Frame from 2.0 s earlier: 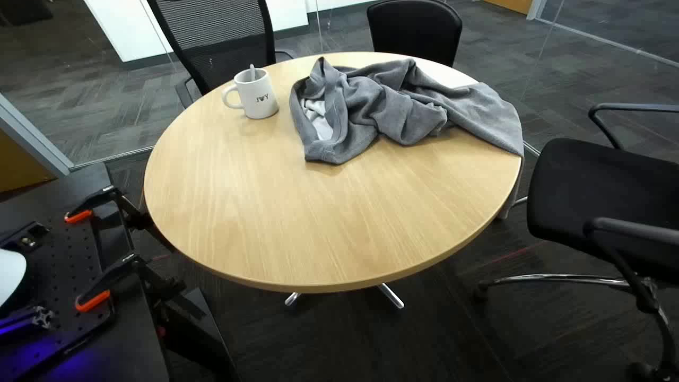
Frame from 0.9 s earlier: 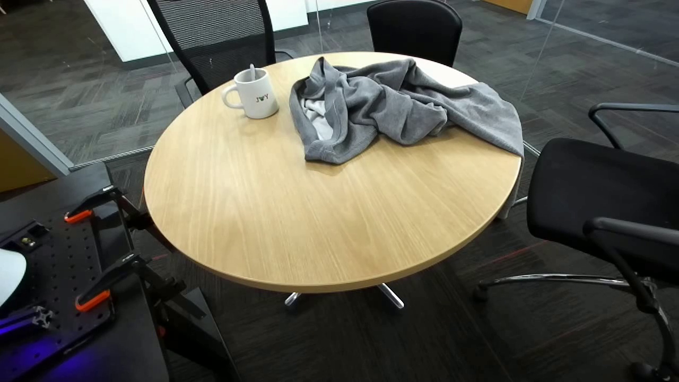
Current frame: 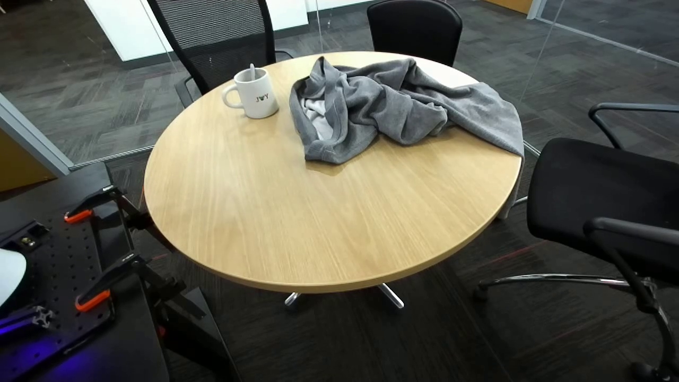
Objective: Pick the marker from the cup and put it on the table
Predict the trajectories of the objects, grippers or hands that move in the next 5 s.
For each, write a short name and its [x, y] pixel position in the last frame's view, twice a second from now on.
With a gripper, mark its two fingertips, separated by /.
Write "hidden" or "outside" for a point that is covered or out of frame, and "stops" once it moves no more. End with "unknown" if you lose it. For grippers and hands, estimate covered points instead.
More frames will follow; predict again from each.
gripper: outside outside/[165, 5] [213, 19]/[172, 27] [231, 34]/[195, 43] [239, 46]/[205, 52] [241, 48]/[208, 54] [242, 53]/[209, 58] [240, 62]/[219, 66] [240, 64]/[226, 66] [246, 67]/[232, 69] [254, 71]/[241, 73]

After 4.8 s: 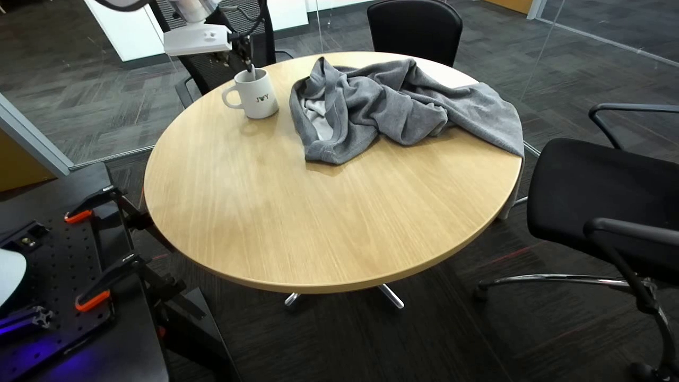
grey marker with green cap: [255, 88] [255, 88] [255, 88] [257, 89] [255, 81] [248, 67] [241, 49] [244, 66] [251, 106] [258, 123] [277, 138]
gripper: [251, 69]/[238, 71] [258, 74]/[245, 75] [262, 77]/[249, 78] [260, 79]/[256, 79] [260, 74]/[256, 74] [248, 48]/[244, 49] [241, 26]/[237, 27] [233, 24]/[229, 25] [256, 82]/[253, 81] [260, 97]/[258, 96] [287, 111]/[285, 109]

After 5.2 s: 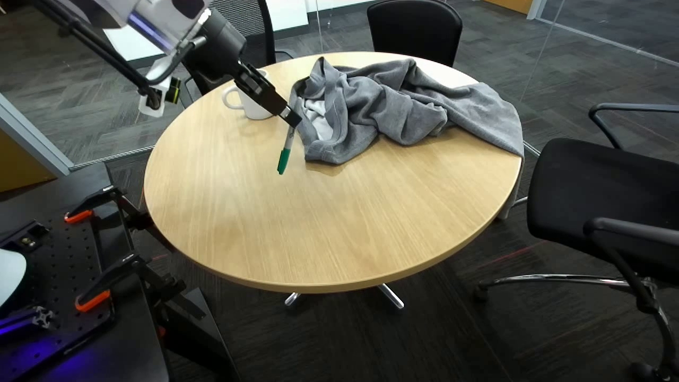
grey marker with green cap: [287, 146] [305, 160] [320, 171] [326, 176] [330, 176] [333, 175] [336, 176] [335, 187] [334, 197] [333, 205] [332, 204]
gripper: [295, 125]/[293, 123] [314, 142]/[311, 139] [332, 154]/[329, 151] [343, 158]/[340, 156] [363, 124]/[359, 123] [370, 135]/[366, 134] [356, 158]/[352, 157] [348, 182]/[344, 180] [347, 199]/[343, 196] [358, 193]/[343, 185] [377, 148]/[347, 138]

